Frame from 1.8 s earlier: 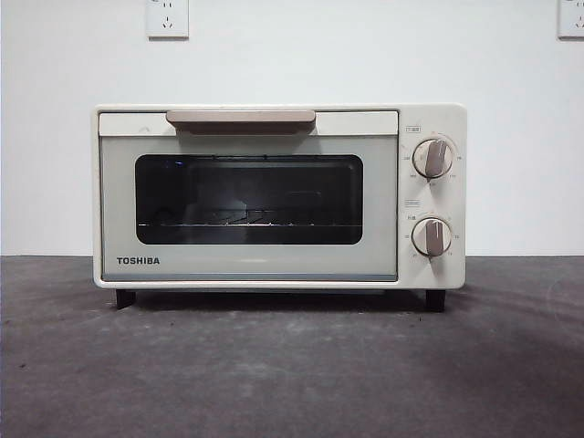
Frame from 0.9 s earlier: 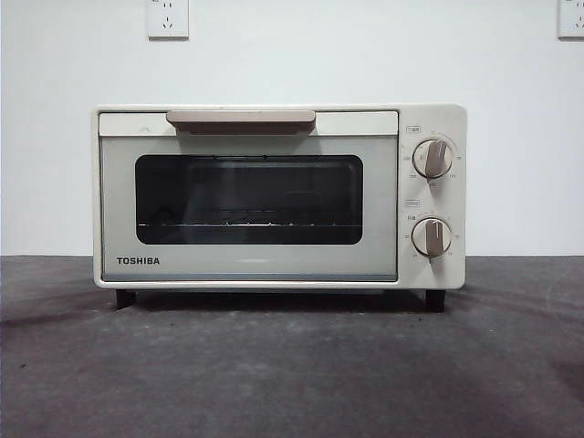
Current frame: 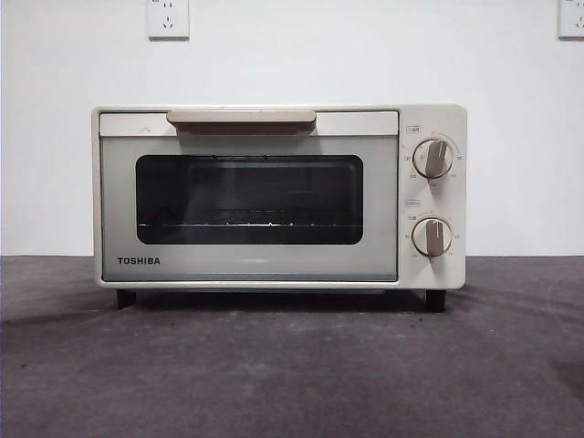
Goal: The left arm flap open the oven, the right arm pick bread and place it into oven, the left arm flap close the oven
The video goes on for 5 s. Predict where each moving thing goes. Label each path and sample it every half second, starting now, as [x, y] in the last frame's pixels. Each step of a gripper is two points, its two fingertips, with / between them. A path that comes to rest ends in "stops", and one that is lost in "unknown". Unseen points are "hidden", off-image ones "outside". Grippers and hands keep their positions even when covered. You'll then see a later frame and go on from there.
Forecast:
golden bread roll: hidden hidden hidden hidden hidden [578, 212] [575, 81] [576, 39] [577, 34] [577, 35] [579, 38]
left gripper: outside outside outside outside outside outside [203, 47]/[211, 40] [216, 85]/[223, 78] [226, 113]/[233, 107] [225, 119]/[233, 112] [193, 150]/[202, 142]

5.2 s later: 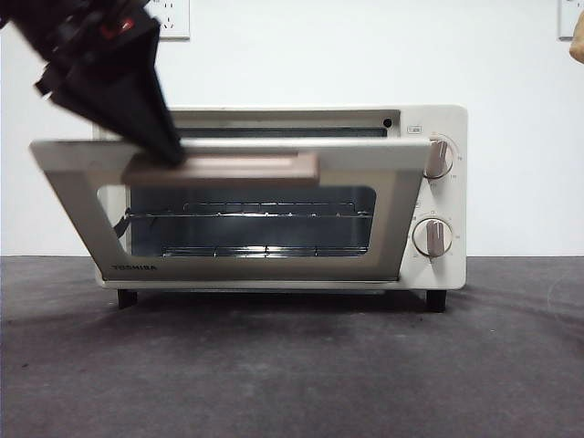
oven door with glass window: [238, 206] [234, 224] [231, 301] [230, 308] stops
golden bread roll: [580, 40] [580, 40] [576, 39] [506, 41] [292, 124] [266, 173] [288, 177] [298, 185] [299, 210] stops
left gripper: [174, 166]/[184, 158] [179, 202]/[189, 193] [163, 242]/[174, 232] [142, 117]/[153, 106] outside outside outside outside outside outside [27, 106]/[44, 97]
right gripper: outside outside outside outside [290, 83]/[323, 115] [269, 145]/[296, 166] [288, 151]/[317, 169] [285, 154]/[329, 180] [268, 148]/[334, 187] [319, 71]/[378, 113] [401, 0]/[434, 40]

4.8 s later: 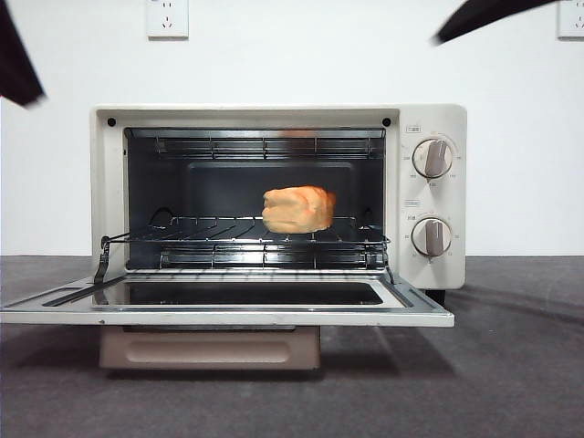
oven door with glass window: [230, 308] [230, 308] [230, 308] [230, 308] [231, 304] [234, 256] [243, 220] [250, 195] stops
left gripper: [27, 106]/[44, 97] outside outside outside outside [25, 299]/[35, 291] [72, 219]/[79, 212] [117, 140]/[122, 134] [122, 92]/[126, 85] [106, 19]/[110, 11] outside

